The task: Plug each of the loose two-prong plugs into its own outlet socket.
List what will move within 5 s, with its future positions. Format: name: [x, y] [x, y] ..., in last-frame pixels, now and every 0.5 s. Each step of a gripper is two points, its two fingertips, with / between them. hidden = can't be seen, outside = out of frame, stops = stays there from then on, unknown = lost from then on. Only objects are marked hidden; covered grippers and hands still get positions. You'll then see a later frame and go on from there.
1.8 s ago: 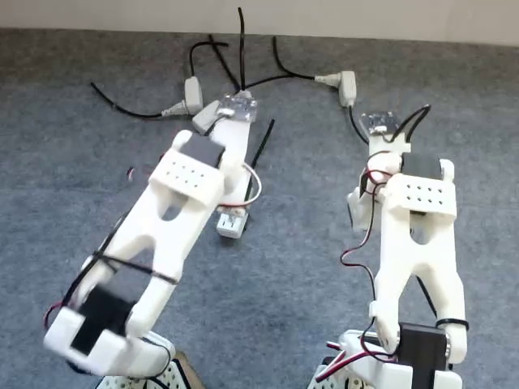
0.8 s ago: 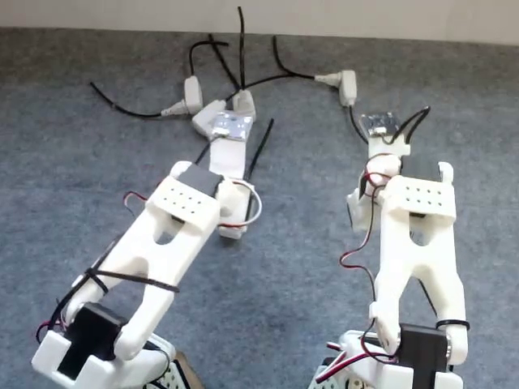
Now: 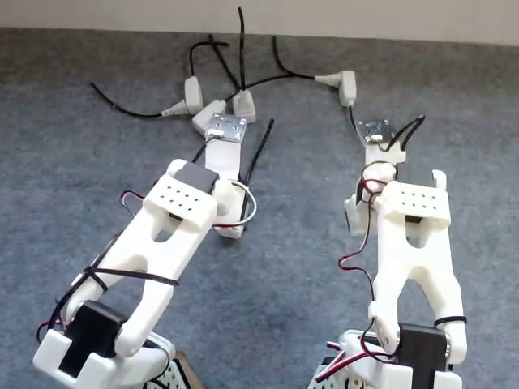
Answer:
white outlet socket with black cord: [233, 222] [234, 224] [234, 226] [234, 227] [234, 229] [236, 227] [224, 178] [210, 139] [205, 139] stops
joined white plug and socket: [209, 120] [209, 120] [209, 120] [209, 120] [209, 120] [209, 120] [201, 93] [200, 62] [201, 54] stops
joined white plug and socket: [188, 98] [188, 98] [188, 98] [188, 98] [188, 98] [188, 98] [175, 92] hidden hidden hidden [170, 91]
left gripper: [221, 219]/[236, 222] [226, 222]/[241, 225] [226, 223]/[243, 227] [226, 224]/[246, 228] [224, 225]/[245, 229] [226, 225]/[246, 228] [215, 177]/[235, 181] [202, 138]/[221, 141] [194, 136]/[225, 140] [185, 76]/[220, 71] [161, 10]/[188, 2]
right gripper: [352, 223]/[360, 221] [352, 223]/[360, 221] [352, 224]/[360, 222] [351, 225]/[359, 223] [351, 226]/[359, 224] [351, 226]/[359, 224] [351, 227]/[359, 225] [351, 227]/[359, 225] [351, 227]/[359, 225] [355, 214]/[363, 212] [369, 180]/[377, 178]

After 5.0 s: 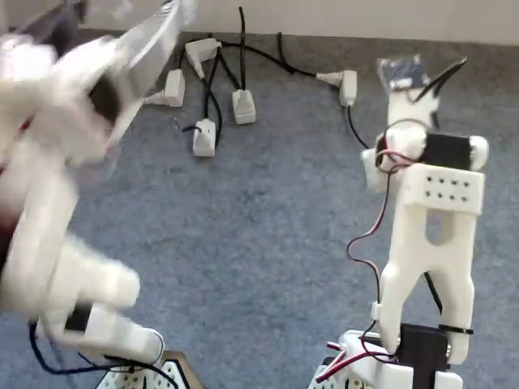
left gripper: [161, 10]/[188, 2] outside outside outside [53, 253]/[67, 247] [121, 197]/[130, 195] [140, 219]/[145, 219] [145, 247]/[151, 247] [151, 274]/[157, 275] stops
right gripper: [369, 180]/[377, 178] [440, 91]/[451, 88] outside outside [429, 237]/[439, 237] [353, 199]/[361, 199] [339, 221]/[346, 220] [335, 246]/[342, 245] [331, 271]/[337, 269] stops

